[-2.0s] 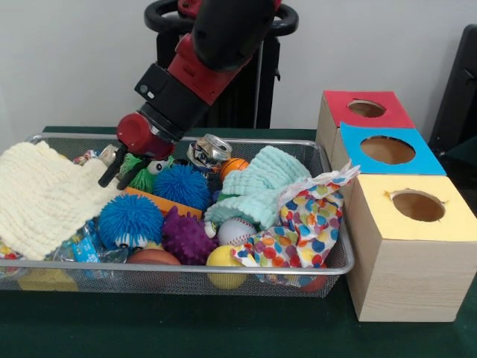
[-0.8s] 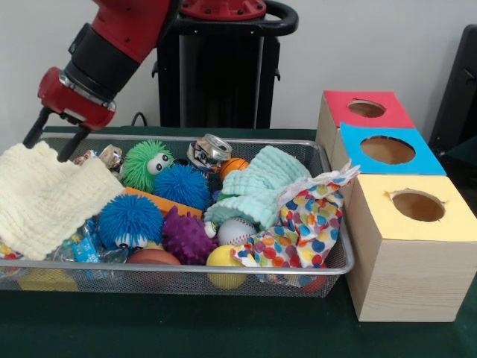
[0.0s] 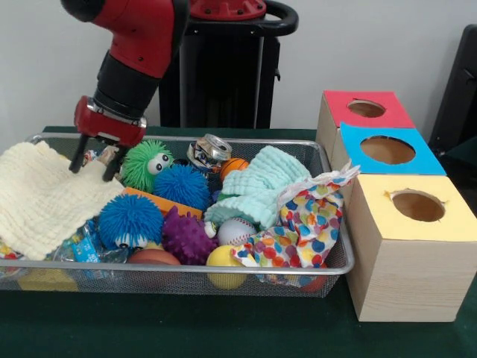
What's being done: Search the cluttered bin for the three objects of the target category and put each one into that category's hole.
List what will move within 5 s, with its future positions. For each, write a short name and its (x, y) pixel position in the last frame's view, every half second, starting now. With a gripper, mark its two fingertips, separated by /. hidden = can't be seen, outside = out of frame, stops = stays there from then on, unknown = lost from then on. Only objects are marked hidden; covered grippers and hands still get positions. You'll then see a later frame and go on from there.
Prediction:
gripper: (101, 178)/(76, 172) (123, 183)/(100, 178) (126, 183)/(126, 183) (127, 183)/(127, 183) (123, 181)/(123, 181) (107, 170)/(107, 170) (91, 165)/(91, 165) (81, 163)/(62, 160) (87, 164)/(69, 162) (104, 182)/(83, 178) (103, 188)/(100, 187)

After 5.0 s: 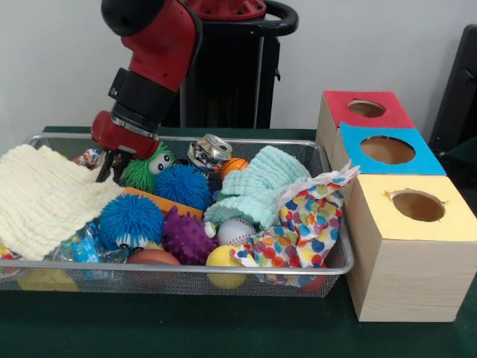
cream quilted cloth: (48, 198) (48, 197) (56, 192) (55, 189) (49, 188) (47, 190) (46, 193) (52, 191) (83, 181) (131, 163) (180, 152)
gripper: (103, 187)/(101, 186) (101, 184)/(101, 184) (108, 169)/(107, 169) (78, 148)/(78, 148) (63, 138)/(63, 138) (61, 150)/(61, 150) (61, 161)/(61, 161) (104, 173)/(103, 173) (150, 165)/(150, 165) (189, 138)/(189, 139) (234, 110)/(234, 110)

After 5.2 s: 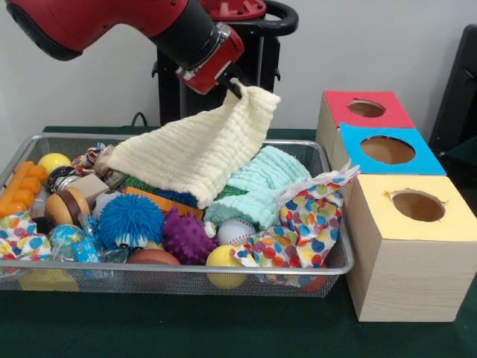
cream quilted cloth: (203, 148) (236, 132) (266, 123) (290, 113) (312, 118) (309, 128) (311, 129) (317, 131) (325, 139) (325, 147) (321, 149)
gripper: (254, 95)/(254, 95) (280, 72)/(280, 72) (296, 58)/(296, 58) (317, 46)/(317, 47) (320, 55)/(320, 55) (314, 70)/(314, 70) (316, 75)/(316, 76) (332, 79)/(331, 79) (355, 107)/(355, 107) (359, 121)/(359, 121) (338, 123)/(338, 124)

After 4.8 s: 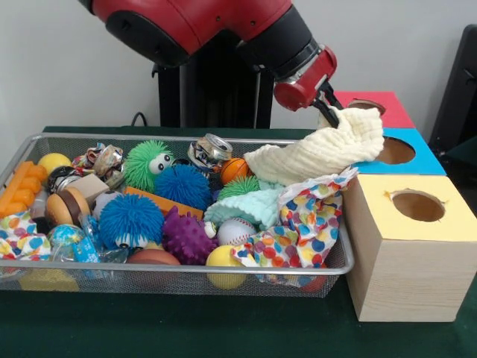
cream quilted cloth: (322, 149) (320, 149) (313, 149) (300, 154) (292, 168) (293, 175) (287, 176) (279, 175) (276, 174) (274, 174) (270, 175)
gripper: (342, 123)/(342, 123) (329, 120)/(329, 120) (311, 118)/(311, 119) (287, 134)/(286, 134) (278, 163)/(278, 163) (280, 182)/(280, 182) (258, 190)/(258, 190) (238, 190)/(238, 190) (240, 185)/(229, 194) (241, 184)/(229, 193) (216, 181)/(196, 190)

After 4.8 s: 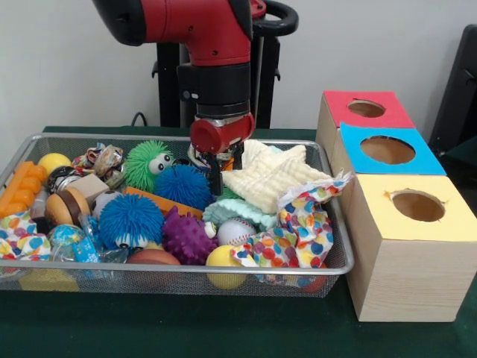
gripper: (238, 184)/(224, 193) (199, 179)/(176, 188) (211, 185)/(188, 193) (228, 189)/(209, 197) (199, 186)/(178, 191) (164, 175)/(141, 178) (140, 165)/(115, 165) (140, 165)/(116, 165) (164, 169)/(142, 171) (170, 171)/(148, 173) (190, 175)/(169, 177)

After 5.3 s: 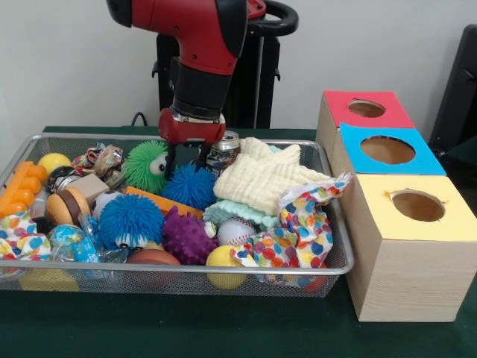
gripper: (191, 178)/(171, 179) (181, 178)/(161, 178) (175, 178)/(153, 179) (176, 182)/(153, 182) (181, 185)/(157, 186) (183, 189)/(159, 191) (182, 197)/(159, 199) (170, 206)/(147, 208) (173, 214)/(155, 217) (170, 218)/(153, 221) (157, 216)/(141, 220)

